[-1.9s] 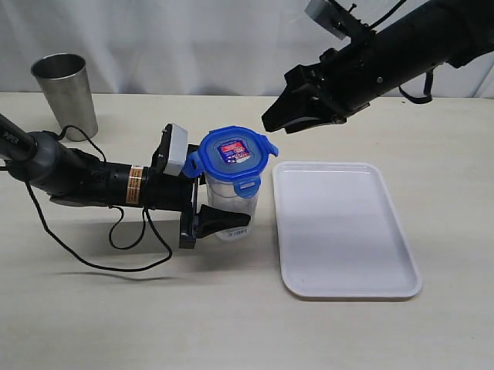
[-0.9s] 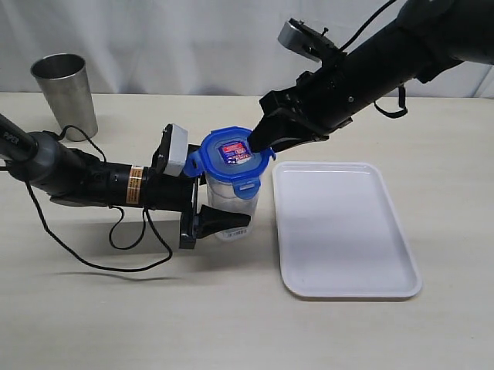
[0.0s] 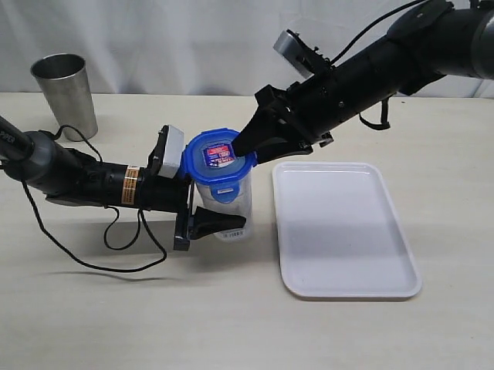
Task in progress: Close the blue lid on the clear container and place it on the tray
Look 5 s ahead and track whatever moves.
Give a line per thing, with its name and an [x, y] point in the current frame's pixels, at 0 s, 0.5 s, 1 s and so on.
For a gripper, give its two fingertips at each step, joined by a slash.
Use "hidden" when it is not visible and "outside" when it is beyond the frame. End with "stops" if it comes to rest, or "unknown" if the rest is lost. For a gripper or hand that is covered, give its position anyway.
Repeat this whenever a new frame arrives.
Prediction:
robot's left gripper: [248, 182]/[248, 223] [249, 181]/[250, 220] [248, 181]/[250, 220] [248, 181]/[250, 220] [248, 180]/[250, 219] [247, 179]/[251, 216] [247, 179]/[250, 216] [247, 178]/[250, 216] [245, 178]/[249, 215] [243, 176]/[249, 211] [242, 173]/[248, 208]
robot's right gripper: [237, 154]/[258, 163] [257, 146]/[280, 151] [250, 117]/[270, 119] [245, 157]/[255, 134] [246, 177]/[252, 146] [246, 175]/[251, 145] [233, 182]/[236, 150] [246, 181]/[247, 149] [241, 182]/[241, 150] [242, 179]/[242, 150] [240, 173]/[241, 144]

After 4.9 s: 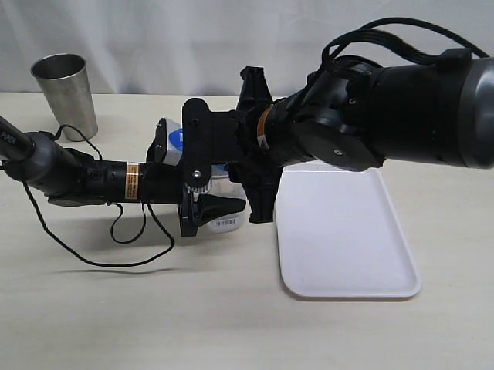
clear container with blue lid: [219, 172] [224, 182] [228, 193] [229, 198] [228, 201] [225, 207] [229, 200] [229, 200] [229, 206] [228, 212] [233, 199]
robot's left gripper: [242, 173]/[248, 207] [244, 176]/[245, 218] [248, 187]/[243, 233] [259, 196]/[251, 244] [259, 196]/[251, 244] [259, 198]/[250, 246] [258, 191]/[252, 238] [259, 195]/[251, 242] [259, 197]/[250, 244] [259, 199]/[249, 247] [258, 194]/[250, 242]
robot's right gripper: [241, 173]/[240, 146] [240, 178]/[250, 146] [232, 159]/[246, 128] [238, 186]/[249, 163] [228, 194]/[239, 173] [228, 205]/[238, 189] [243, 174]/[253, 152] [238, 154]/[247, 128] [235, 182]/[245, 158] [236, 202]/[246, 183] [245, 180]/[256, 161]

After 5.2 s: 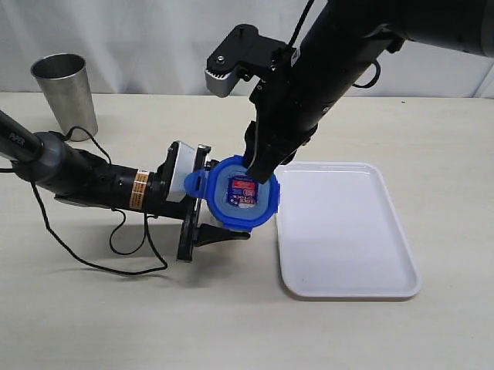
clear container with blue lid: [235, 194] [241, 187] [247, 180] stops
robot's left gripper: [257, 192]/[251, 238] [255, 188]/[253, 231] [253, 186]/[253, 226] [252, 185]/[252, 225] [252, 185]/[252, 225] [252, 185]/[252, 225] [251, 183]/[252, 222] [250, 182]/[252, 220] [250, 182]/[252, 220] [249, 181]/[253, 219] [252, 184]/[253, 223]
robot's right gripper: [252, 160]/[264, 141] [274, 148]/[291, 132] [280, 161]/[299, 147] [296, 152]/[316, 138] [240, 130]/[273, 126] [236, 138]/[265, 135] [234, 145]/[258, 141] [234, 151]/[258, 145] [238, 154]/[260, 142] [238, 148]/[258, 136] [222, 120]/[243, 109]

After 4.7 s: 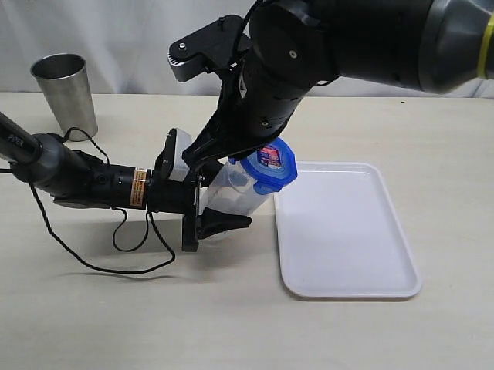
clear container with blue lid: [249, 182] [251, 181] [252, 180] [248, 181] [242, 182] [243, 169] [254, 134] [294, 143] [294, 174] [297, 169] [327, 158]
robot's left gripper: [251, 182]/[253, 221] [252, 184]/[253, 224] [252, 184]/[253, 224] [252, 185]/[253, 224] [252, 184]/[253, 224] [251, 178]/[254, 217] [252, 139]/[262, 175] [298, 128]/[302, 171] [293, 149]/[270, 181] [313, 143]/[277, 163] [305, 138]/[268, 156]
robot's right gripper: [233, 142]/[253, 130] [228, 126]/[246, 116] [271, 134]/[274, 133] [249, 148]/[252, 147] [220, 150]/[223, 150] [326, 47]/[330, 45] outside outside outside stops

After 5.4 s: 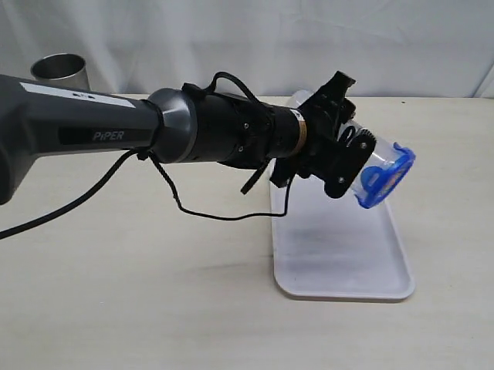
clear container with blue lid: [356, 150] [360, 158] [364, 166] [367, 177] [367, 191] [365, 192] [364, 194] [364, 197] [364, 197] [359, 194] [352, 190]
robot's left gripper: [353, 114]/[327, 153] [392, 121]/[402, 170] [377, 164]/[395, 199] [370, 181]/[387, 216] [372, 191]/[386, 227] [371, 191]/[385, 227] [370, 188]/[387, 229] [371, 186]/[388, 231] [369, 182]/[389, 238] [333, 177]/[344, 230] [293, 163]/[301, 206]

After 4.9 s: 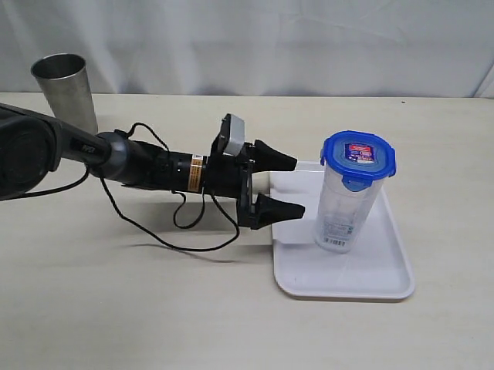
robot's left gripper: [300, 167]/[307, 214] [287, 160]/[296, 200] [287, 166]/[294, 205] [290, 188]/[290, 188] [267, 132]/[267, 132] [166, 93]/[166, 93] [109, 82]/[109, 82] outside [8, 124]/[8, 124] [14, 177]/[14, 177] outside

